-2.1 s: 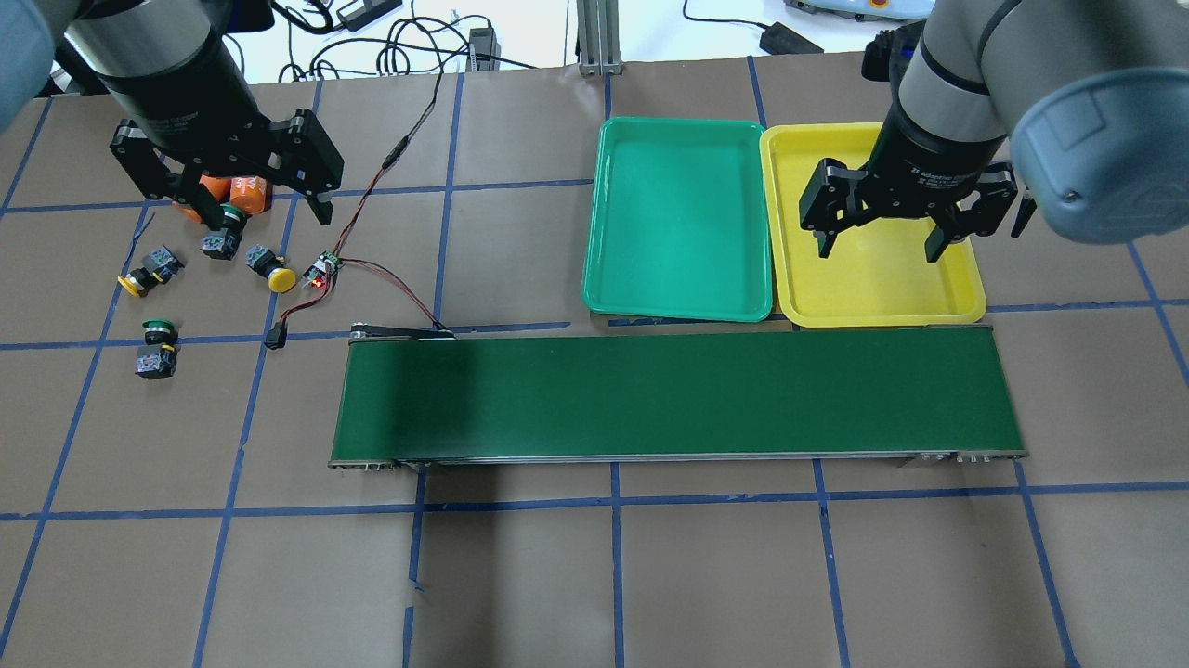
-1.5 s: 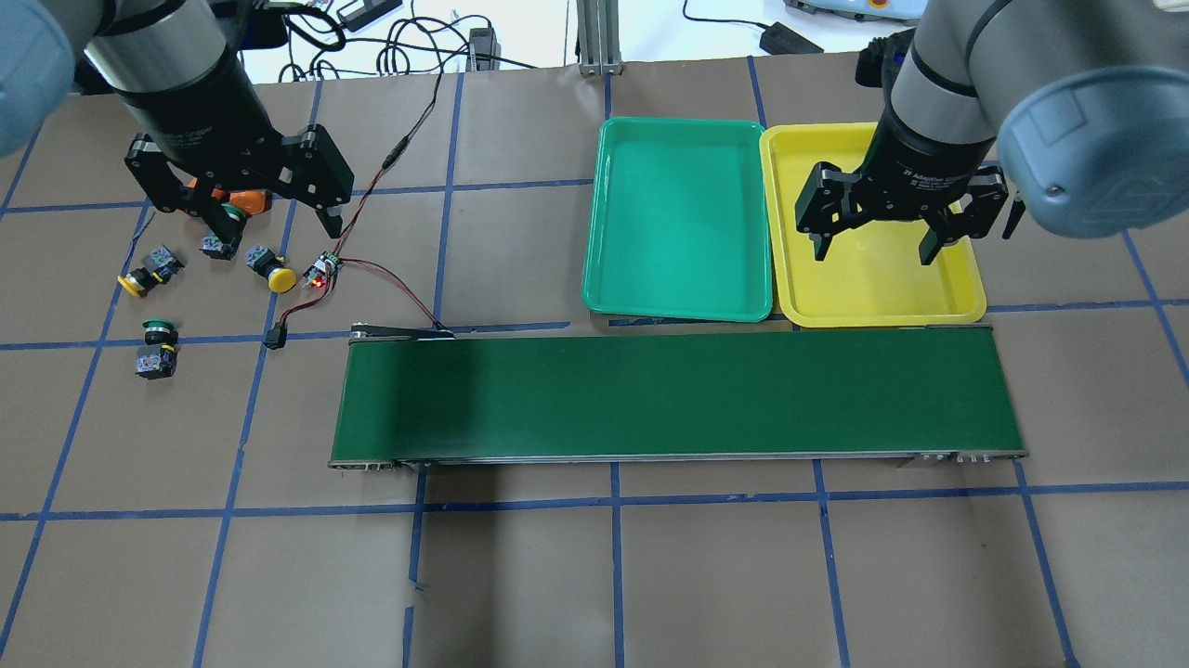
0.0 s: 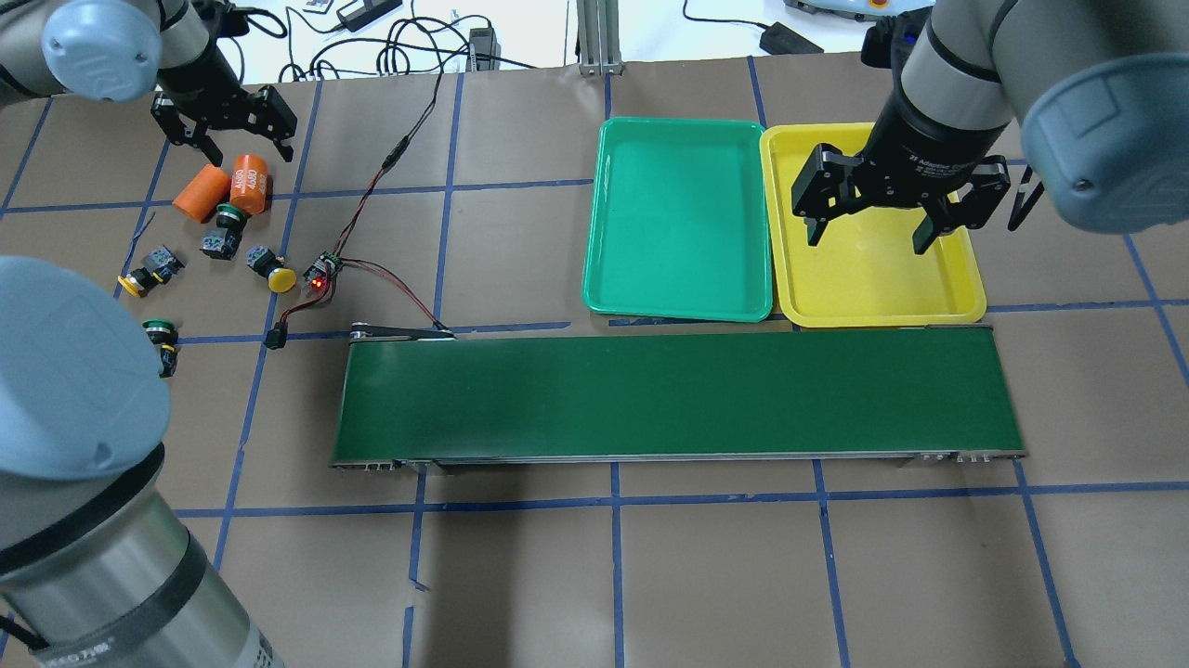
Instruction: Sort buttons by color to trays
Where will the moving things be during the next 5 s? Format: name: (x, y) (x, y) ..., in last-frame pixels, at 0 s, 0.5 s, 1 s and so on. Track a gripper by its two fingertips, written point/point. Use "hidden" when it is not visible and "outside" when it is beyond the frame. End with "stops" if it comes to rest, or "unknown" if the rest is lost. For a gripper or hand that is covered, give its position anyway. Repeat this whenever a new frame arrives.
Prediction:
orange cylinder labeled 4680: (249, 184) (249, 184) (249, 184) (258, 191) (266, 188) (333, 241) (384, 329) (405, 361) (426, 379) (447, 395) (464, 400)
robot's left gripper: (224, 162)/(288, 157) (228, 164)/(286, 164) (235, 176)/(290, 177) (248, 190)/(293, 191) (261, 192)/(292, 191) (331, 231)/(363, 233) (387, 328)/(410, 346) (414, 359)/(426, 387) (415, 355)/(436, 399) (326, 275)/(361, 316) (201, 190)/(246, 211)
robot's right gripper: (818, 238)/(916, 245) (817, 238)/(917, 247) (818, 240)/(919, 249) (821, 240)/(922, 249) (831, 244)/(934, 253) (846, 253)/(949, 260) (855, 262)/(960, 268) (864, 265)/(969, 272) (855, 280)/(958, 286) (847, 271)/(951, 273) (846, 273)/(948, 274)

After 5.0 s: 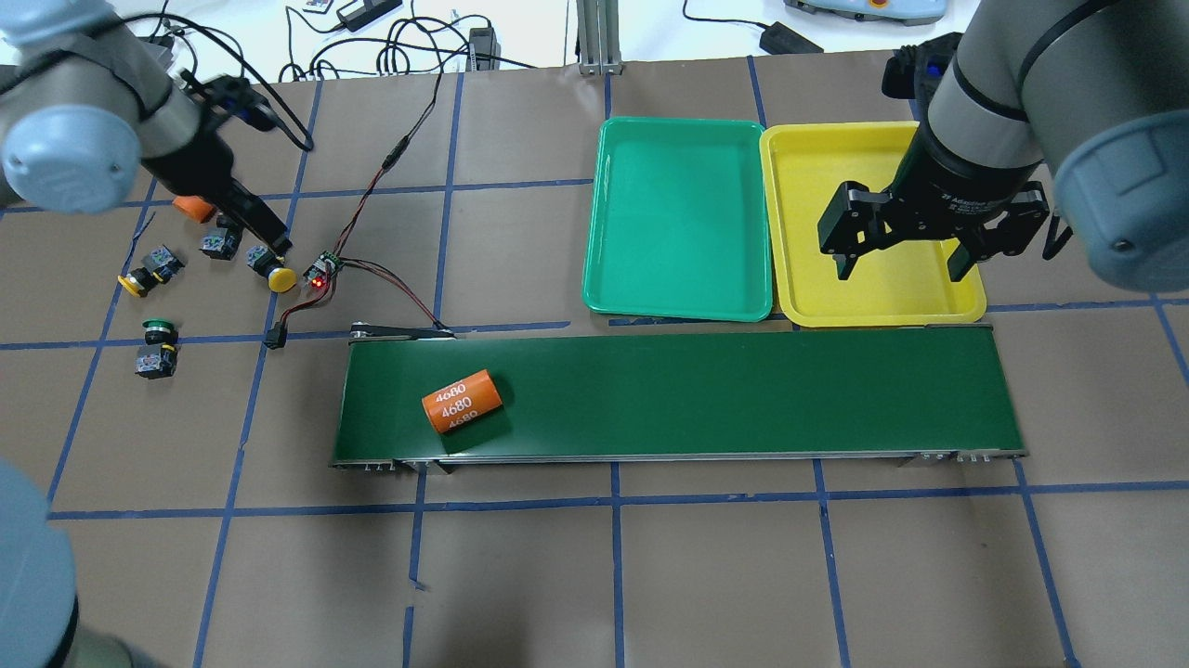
orange cylinder labeled 4680: (463, 401) (478, 394) (493, 397) (507, 396) (519, 395) (534, 395) (551, 394) (566, 393) (578, 393) (597, 393) (612, 393)
plain orange cylinder: (202, 193) (202, 193) (202, 193) (200, 187) (202, 169) (257, 204) (346, 280) (400, 352) (412, 380) (438, 401) (456, 404)
robot's left gripper: (207, 194)/(252, 217) (164, 155)/(211, 170) (179, 177)/(221, 188) (186, 192)/(214, 199) (186, 169)/(207, 176) (255, 182)/(271, 194) (339, 271)/(352, 293) (392, 347)/(404, 373) (392, 363)/(409, 398) (278, 258)/(305, 300) (193, 189)/(223, 217)

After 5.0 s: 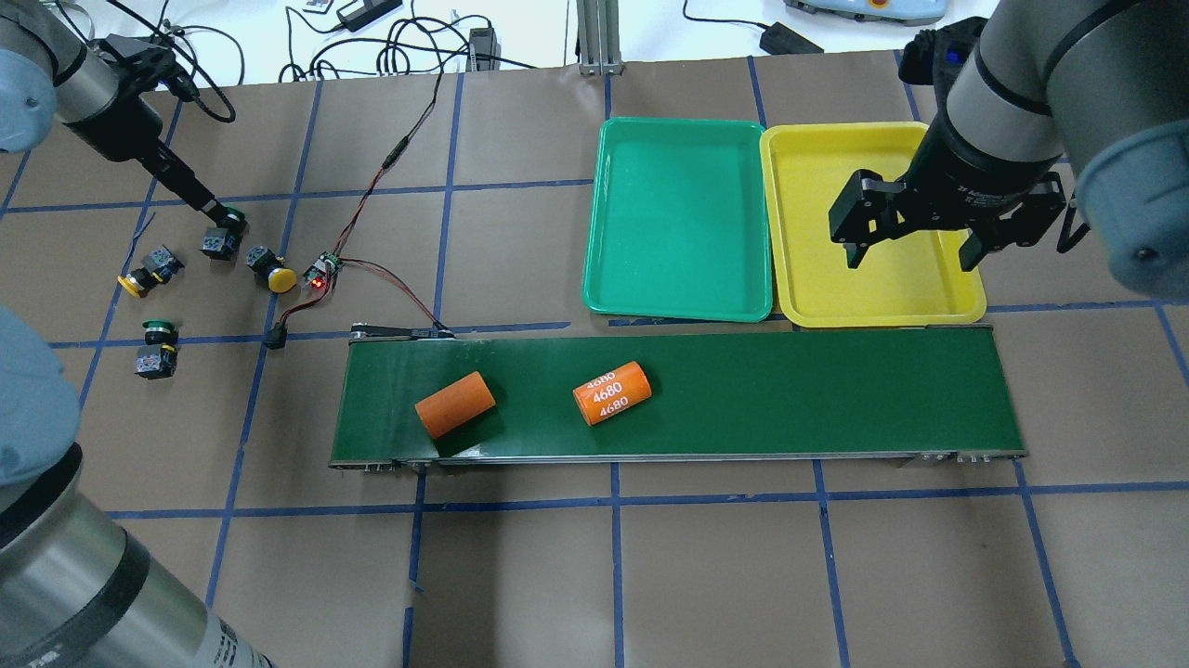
orange cylinder labeled 4680: (611, 393) (626, 392) (640, 391) (657, 391) (675, 390) (690, 390) (705, 390) (720, 390) (736, 390) (751, 389) (762, 388)
plain orange cylinder: (455, 405) (469, 404) (482, 403) (500, 402) (517, 401) (532, 401) (547, 401) (562, 400) (578, 399) (593, 399) (603, 399)
green push button: (223, 232) (223, 232) (225, 233) (261, 249) (297, 264) (340, 310) (387, 378) (408, 381) (427, 380) (442, 380) (452, 380)
robot's left gripper: (194, 188)/(224, 218) (187, 214)/(224, 228) (199, 240)/(238, 246) (211, 247)/(230, 250) (254, 246)/(278, 249) (336, 357)/(359, 365) (373, 400)/(399, 408) (363, 368)/(418, 368) (226, 280)/(295, 268) (122, 223)/(185, 223) (115, 245)/(169, 250)

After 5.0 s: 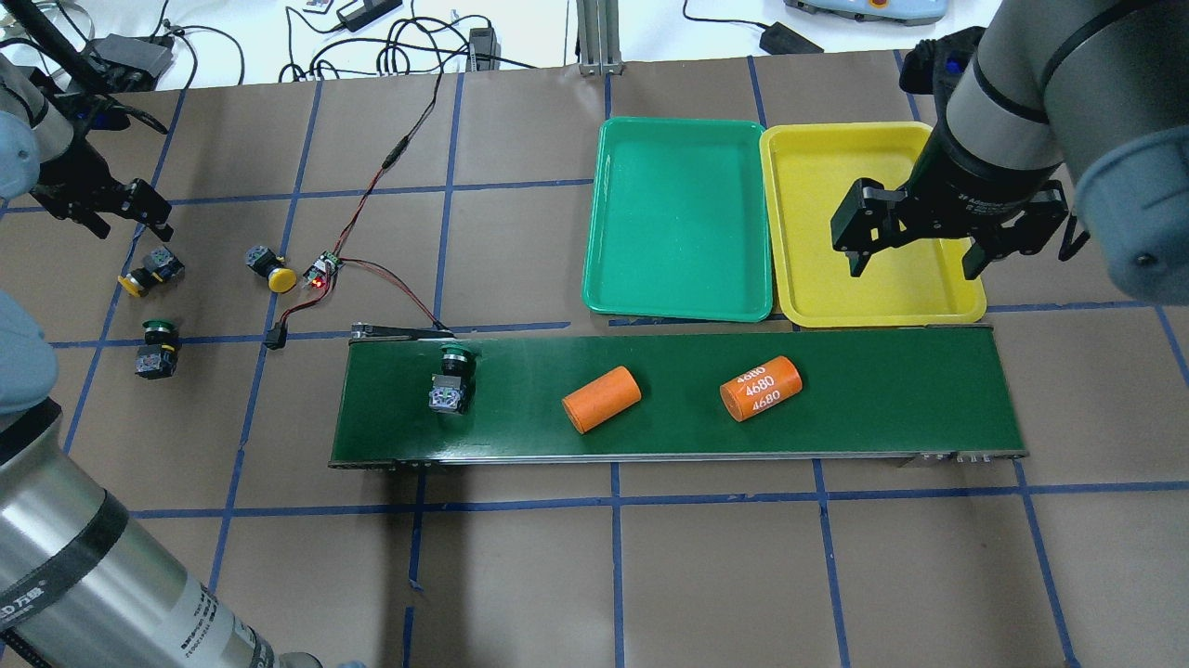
orange cylinder labeled 4680: (762, 388) (774, 388) (793, 386) (810, 386) (827, 386) (842, 386) (853, 384) (870, 382) (881, 375) (894, 373) (912, 374)
plain orange cylinder: (602, 399) (615, 397) (627, 390) (644, 388) (660, 386) (673, 384) (684, 384) (702, 384) (717, 384) (731, 384) (747, 384)
green push button: (451, 380) (466, 380) (482, 378) (499, 378) (515, 377) (530, 377) (539, 377) (557, 377) (572, 377) (586, 376) (601, 375)
yellow push button: (151, 273) (150, 273) (147, 277) (156, 281) (163, 286) (164, 298) (208, 281) (324, 313) (388, 359) (431, 386) (447, 390)
robot's left gripper: (114, 243)/(169, 248) (127, 269)/(178, 274) (130, 268)/(180, 273) (136, 274)/(186, 279) (145, 279)/(191, 281) (164, 274)/(183, 274) (208, 248)/(229, 246) (323, 298)/(346, 294) (394, 363)/(418, 359) (376, 323)/(417, 317) (257, 225)/(324, 210)
robot's right gripper: (857, 270)/(961, 274) (854, 286)/(957, 290) (854, 286)/(957, 290) (852, 288)/(955, 291) (851, 286)/(954, 290) (852, 287)/(954, 291) (852, 293)/(954, 296) (851, 299)/(953, 303) (850, 299)/(952, 303) (849, 306)/(951, 311) (848, 308)/(949, 314)

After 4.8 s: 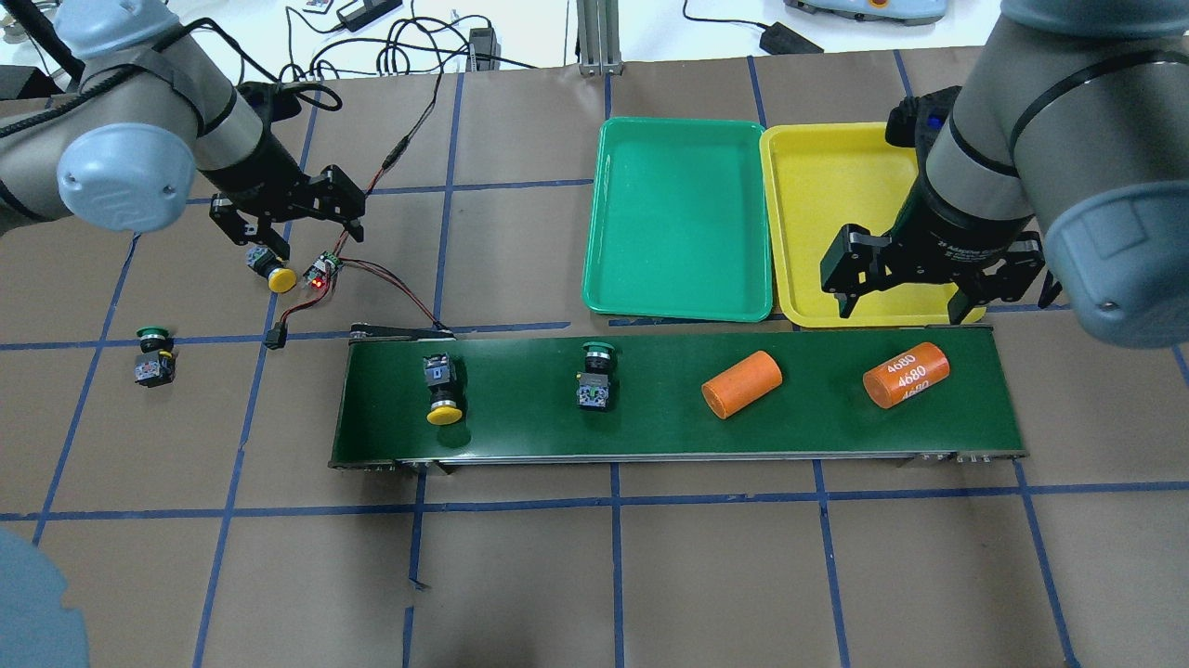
orange cylinder labeled 4680: (907, 375) (921, 374) (936, 373) (951, 373) (967, 372) (984, 371) (1000, 371) (1035, 373) (1065, 366) (1067, 337) (1068, 325)
plain orange cylinder: (741, 384) (757, 383) (772, 382) (785, 382) (801, 382) (817, 382) (833, 381) (848, 380) (865, 380) (879, 379) (890, 377)
green push button: (596, 375) (611, 375) (625, 375) (639, 375) (653, 375) (669, 373) (684, 373) (699, 373) (711, 375) (720, 349) (715, 271)
yellow push button: (442, 390) (457, 390) (471, 390) (484, 390) (501, 390) (516, 388) (530, 388) (545, 388) (560, 388) (575, 388) (585, 386)
yellow push button: (271, 269) (271, 269) (271, 269) (271, 269) (273, 270) (271, 266) (322, 289) (383, 337) (429, 373) (446, 366) (457, 366)
robot's left gripper: (293, 255)/(360, 239) (212, 216)/(274, 205) (220, 250)/(277, 239) (239, 261)/(290, 249) (255, 272)/(292, 264) (257, 267)/(285, 261) (304, 278)/(335, 275) (378, 343)/(411, 345) (408, 359)/(445, 367) (291, 303)/(358, 301) (156, 289)/(222, 276)
robot's right gripper: (848, 308)/(949, 314) (846, 306)/(947, 312) (848, 308)/(948, 313) (842, 306)/(939, 311) (832, 277)/(925, 283) (743, 275)/(826, 281) (674, 303)/(751, 313) (671, 354)/(744, 363) (685, 371)/(737, 381) (703, 357)/(737, 364) (697, 244)/(730, 249)

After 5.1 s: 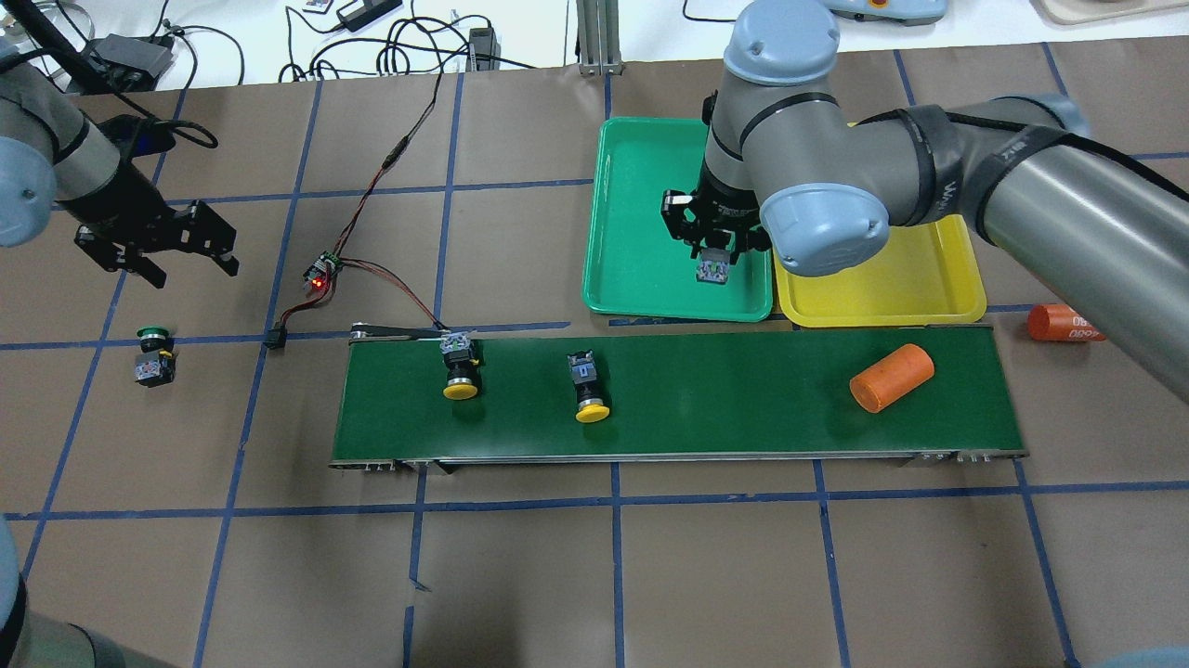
plain orange cylinder: (892, 377) (908, 377) (924, 377) (944, 377) (961, 376) (980, 375) (997, 376) (1019, 380) (1058, 379) (1088, 375) (1091, 370)
green push button: (713, 254) (700, 234) stops
yellow push button: (587, 386) (603, 386) (618, 386) (638, 386) (653, 386) (671, 386) (687, 386) (701, 385) (716, 382) (749, 348) (804, 277)
yellow push button: (459, 366) (475, 366) (490, 366) (508, 366) (524, 366) (541, 366) (555, 366) (569, 366) (583, 365) (597, 364) (612, 364)
green push button: (154, 356) (154, 356) (154, 356) (153, 348) (227, 318) (347, 309) (418, 345) (439, 360) (456, 367) (470, 367) (484, 366)
robot's left gripper: (138, 299)/(203, 285) (127, 346)/(188, 330) (125, 377)/(183, 362) (140, 381)/(167, 374) (230, 331)/(257, 328) (334, 334)/(364, 332) (410, 375)/(440, 372) (398, 377)/(455, 372) (334, 293)/(418, 287) (250, 238)/(347, 231) (234, 220)/(330, 212)
robot's right gripper: (691, 227)/(723, 231) (679, 207)/(724, 212) (695, 210)/(769, 216) (713, 242)/(798, 245) (684, 263)/(766, 269) (675, 322)/(754, 327) (665, 345)/(741, 351) (668, 353)/(741, 359) (691, 361)/(725, 363) (718, 347)/(745, 348) (769, 277)/(796, 280)

